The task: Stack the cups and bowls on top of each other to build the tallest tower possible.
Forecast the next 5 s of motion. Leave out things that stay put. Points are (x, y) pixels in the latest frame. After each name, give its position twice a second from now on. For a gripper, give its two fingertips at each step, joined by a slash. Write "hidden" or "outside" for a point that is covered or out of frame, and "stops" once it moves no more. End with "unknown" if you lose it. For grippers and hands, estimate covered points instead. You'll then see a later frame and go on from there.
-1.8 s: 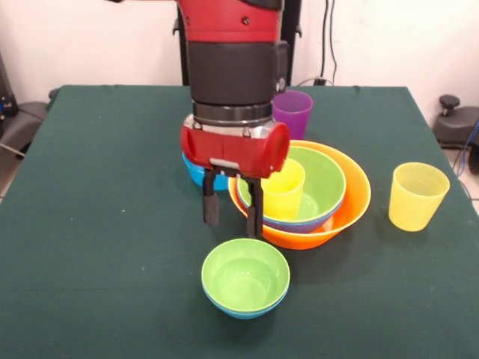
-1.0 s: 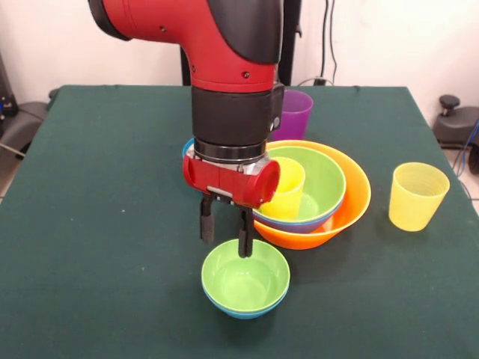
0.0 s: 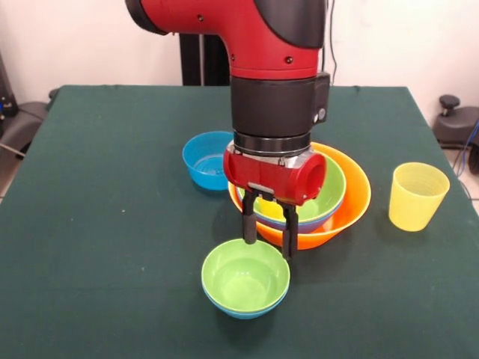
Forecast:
small green bowl: (245, 276) (245, 276) (245, 276) (245, 276) (241, 278) (227, 285) (219, 288) (212, 286) (210, 260) (202, 222) (189, 185)
opaque blue bowl: (245, 283) (245, 283) (245, 283) (245, 283) (242, 286) (230, 297) (223, 301) (218, 301) (219, 277) (213, 240) (201, 206)
gripper: (284, 257)/(255, 245) (280, 267)/(251, 255) (288, 309)/(260, 295) (303, 313)/(276, 300) (292, 315)/(267, 301) (267, 314)/(261, 311) (256, 315)/(254, 313) (247, 313)/(245, 312) (243, 286)/(242, 285) (235, 240)/(233, 240) (224, 209)/(222, 208)

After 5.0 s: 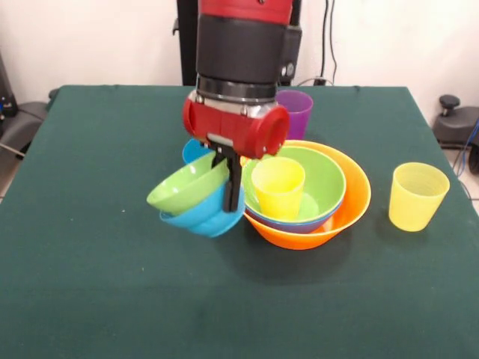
small green bowl: (189, 185) (195, 152) (230, 128) (241, 128) (226, 122) (256, 106) (266, 100) (255, 102) (251, 110) (261, 114) (267, 109)
opaque blue bowl: (201, 206) (205, 174) (237, 151) (247, 148) (232, 139) (260, 121) (270, 115) (259, 117) (255, 124) (265, 127) (271, 120)
gripper: (224, 210)/(223, 209) (231, 173)/(230, 173) (268, 151)/(267, 151) (276, 151)/(274, 151) (257, 146)/(256, 145) (286, 131)/(285, 131) (307, 124)/(306, 124) (287, 128)/(286, 128) (278, 136)/(277, 135) (290, 141)/(289, 140) (296, 134)/(295, 134)

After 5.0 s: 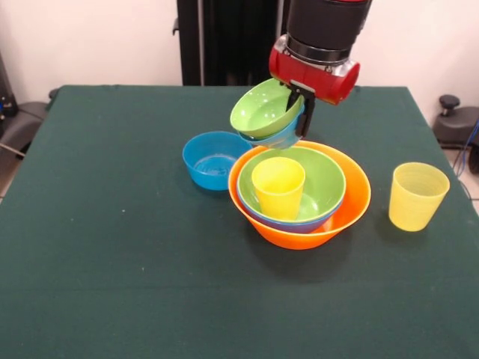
small green bowl: (267, 109) (256, 100) (253, 89) (257, 94) (262, 100) (293, 120) (305, 188) (254, 202) (192, 171) (223, 161) (251, 156)
opaque blue bowl: (271, 120) (261, 111) (259, 99) (263, 106) (266, 120) (294, 147) (304, 212) (253, 224) (192, 196) (223, 187) (251, 183)
gripper: (296, 134)/(295, 134) (284, 126)/(284, 126) (285, 114)/(284, 113) (290, 121)/(289, 121) (301, 129)/(300, 128) (345, 152)/(344, 151) (345, 212)/(344, 212) (288, 226)/(287, 225) (222, 194)/(221, 194) (244, 179)/(243, 179) (294, 180)/(293, 179)

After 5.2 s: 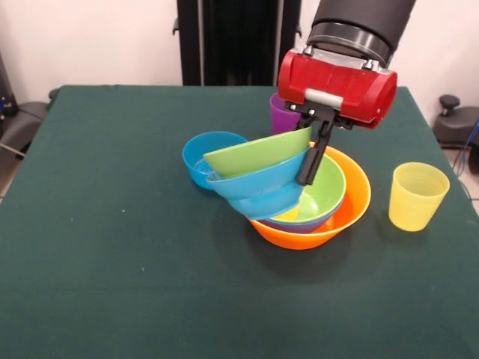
small green bowl: (259, 156) (255, 147) (258, 139) (272, 141) (276, 143) (282, 140) (282, 138) (293, 169) (304, 195) stops
opaque blue bowl: (259, 183) (255, 173) (258, 165) (272, 166) (276, 167) (283, 162) (283, 158) (293, 184) (303, 207) stops
gripper: (294, 179)/(293, 178) (287, 167)/(286, 166) (298, 162)/(297, 161) (309, 163)/(308, 162) (312, 166)/(311, 165) (316, 159)/(315, 159) (313, 157)/(312, 157) (322, 163)/(290, 151) (319, 163)/(288, 150) (318, 162)/(287, 149) (281, 133)/(250, 121)

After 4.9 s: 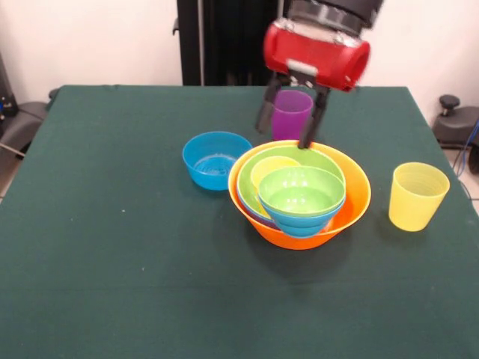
gripper: (294, 143)/(263, 131) (193, 83)/(162, 73) (198, 56)/(152, 51) (293, 59)/(233, 58) (347, 63)/(282, 64) (345, 72)/(283, 75) (290, 80)/(233, 79) (214, 81)/(161, 75) (134, 85)/(86, 79) (121, 87)/(76, 82) (210, 77)/(163, 70)

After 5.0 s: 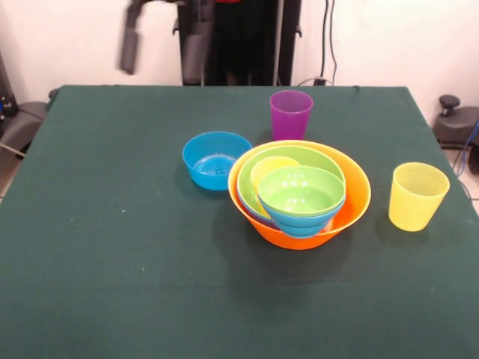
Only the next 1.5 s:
gripper: (205, 77)/(158, 71) (261, 76)/(213, 70) (221, 110)/(178, 103) (208, 139)/(169, 130)

